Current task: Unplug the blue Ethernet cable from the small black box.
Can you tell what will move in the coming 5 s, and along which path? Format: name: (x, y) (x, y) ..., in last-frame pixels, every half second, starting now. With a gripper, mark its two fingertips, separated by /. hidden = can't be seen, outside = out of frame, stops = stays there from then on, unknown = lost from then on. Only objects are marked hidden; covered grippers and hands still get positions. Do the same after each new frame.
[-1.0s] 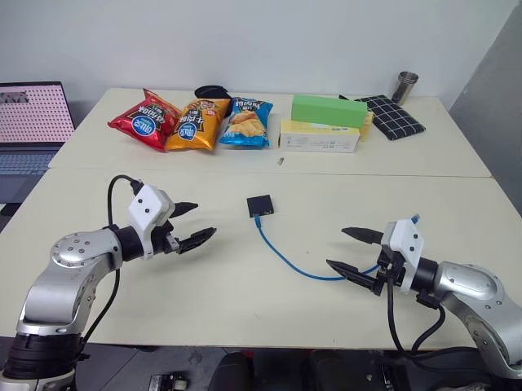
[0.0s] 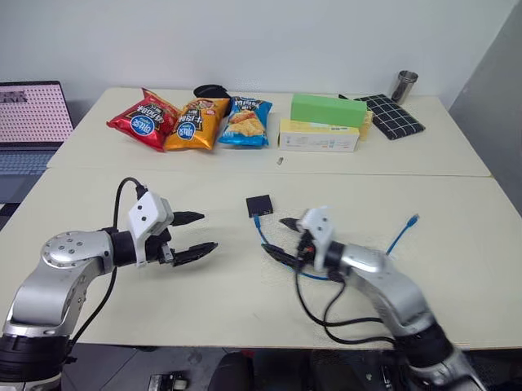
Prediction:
small black box: (260, 206) (258, 205) (263, 205) (254, 228) (251, 226) (250, 225) (250, 228) (255, 233) (258, 235) (258, 239) (259, 242)
blue Ethernet cable: (335, 261) (335, 261) (347, 266) (362, 256) (367, 253) (367, 253) (367, 254) (372, 256) (374, 258) (375, 260) (375, 262)
left gripper: (205, 216)/(219, 244) (206, 216)/(219, 244) (205, 212)/(219, 236) (234, 219)/(242, 242) (252, 219)/(258, 239) (258, 224)/(261, 236) (260, 231)/(261, 238) (264, 234)/(264, 242) (266, 236)/(266, 244) (266, 240)/(266, 248) (267, 244)/(267, 252)
right gripper: (279, 220)/(261, 244) (263, 220)/(248, 229) (275, 219)/(272, 223) (276, 229)/(277, 235) (275, 225)/(277, 232) (274, 225)/(277, 234) (276, 226)/(276, 241) (278, 222)/(273, 249) (274, 234)/(270, 255) (275, 239)/(273, 253) (277, 244)/(275, 251)

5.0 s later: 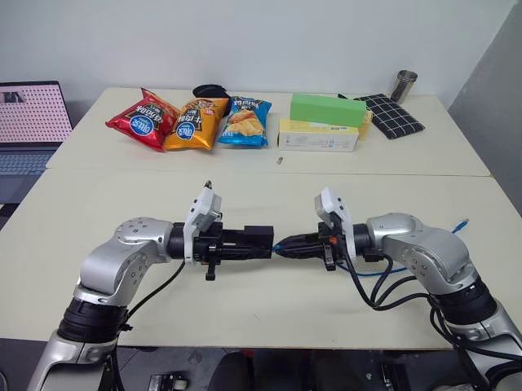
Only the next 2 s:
small black box: (259, 242) (252, 232) (242, 217) (202, 194) (182, 192)
blue Ethernet cable: (375, 262) (393, 253) (415, 241) stops
left gripper: (267, 244)/(267, 252) (259, 233)/(260, 241) (249, 217)/(251, 224) (208, 191)/(213, 197) (184, 182)/(198, 188)
right gripper: (277, 244)/(275, 251) (312, 218)/(309, 223) (356, 182)/(351, 186) (317, 180)/(306, 203) (299, 182)/(287, 212)

